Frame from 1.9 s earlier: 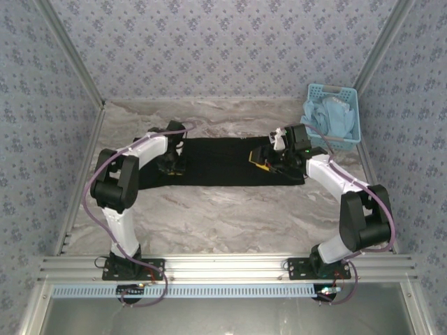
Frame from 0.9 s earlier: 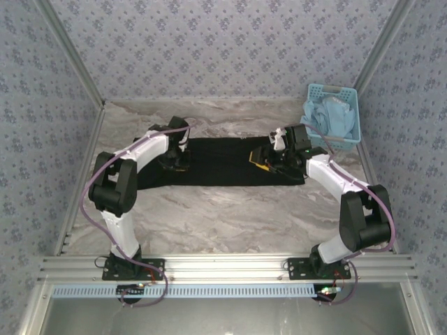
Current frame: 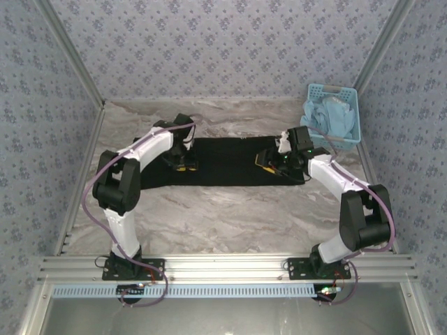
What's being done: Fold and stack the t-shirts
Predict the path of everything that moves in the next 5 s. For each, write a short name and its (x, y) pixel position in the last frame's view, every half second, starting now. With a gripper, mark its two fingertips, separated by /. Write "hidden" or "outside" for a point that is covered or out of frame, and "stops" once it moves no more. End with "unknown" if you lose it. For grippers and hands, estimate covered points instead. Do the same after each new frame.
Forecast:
black floral t-shirt: (218, 162) (218, 162) (225, 165) (232, 170) (237, 173) (238, 174) (238, 174) (238, 174) (237, 169) (235, 161) (233, 153)
robot's left gripper: (186, 168)/(194, 168) (170, 159)/(173, 158) (174, 155)/(175, 154) (218, 129)/(220, 127) (230, 123)/(237, 117) (208, 141)/(219, 135) (200, 243)/(213, 237) (216, 242)/(219, 241) (216, 243)/(217, 242) (216, 236)/(216, 236) (213, 179)/(213, 179)
robot's right gripper: (269, 158)/(277, 165) (291, 150)/(298, 152) (292, 177)/(300, 179) (263, 209)/(272, 213) (232, 208)/(243, 214) (276, 197)/(289, 205) (282, 224)/(295, 232) (279, 233)/(288, 239) (285, 237)/(285, 238) (281, 228)/(282, 229) (276, 180)/(276, 180)

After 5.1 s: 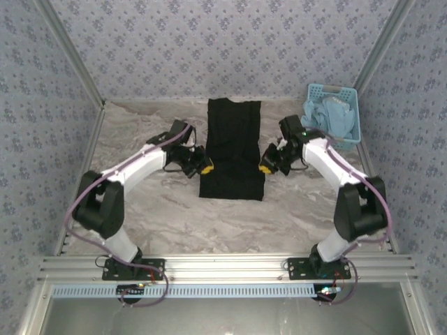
black floral t-shirt: (233, 150) (233, 144) (233, 144) (233, 144) (231, 149) (230, 172) (230, 185) (229, 180) (228, 177) (228, 177) (221, 173)
robot's left gripper: (212, 168)/(212, 167) (205, 146)/(214, 136) (200, 184)/(211, 174) (207, 188)/(210, 185) (208, 187)/(208, 187) (209, 212)/(209, 212) (201, 183)/(202, 183) (202, 156)/(206, 152) (209, 187)/(218, 176) (230, 212)/(236, 199) (234, 201)/(237, 191)
robot's right gripper: (275, 167)/(275, 167) (270, 142)/(278, 149) (271, 169)/(282, 178) (268, 184)/(275, 191) (270, 180)/(270, 180) (278, 206)/(278, 206) (276, 181)/(276, 181) (265, 149)/(270, 154) (279, 143)/(288, 154) (275, 167)/(284, 178) (276, 170)/(285, 180)

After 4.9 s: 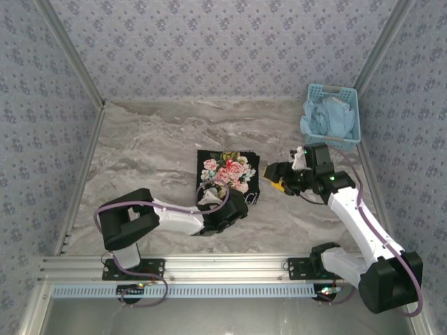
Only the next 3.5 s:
black floral t-shirt: (228, 177) (193, 157) (158, 137) (144, 125) stops
robot's left gripper: (235, 205)/(239, 193) (231, 183)/(231, 182) (169, 154)/(168, 153) (142, 144)/(142, 143) (149, 140)/(149, 134) (138, 144)/(146, 123) (101, 179)/(124, 164) (115, 176)/(137, 167)
robot's right gripper: (276, 170)/(285, 180) (279, 169)/(287, 179) (279, 162)/(287, 172) (278, 160)/(286, 170) (277, 159)/(285, 169) (281, 148)/(299, 165) (327, 156)/(350, 172) (319, 163)/(342, 173)

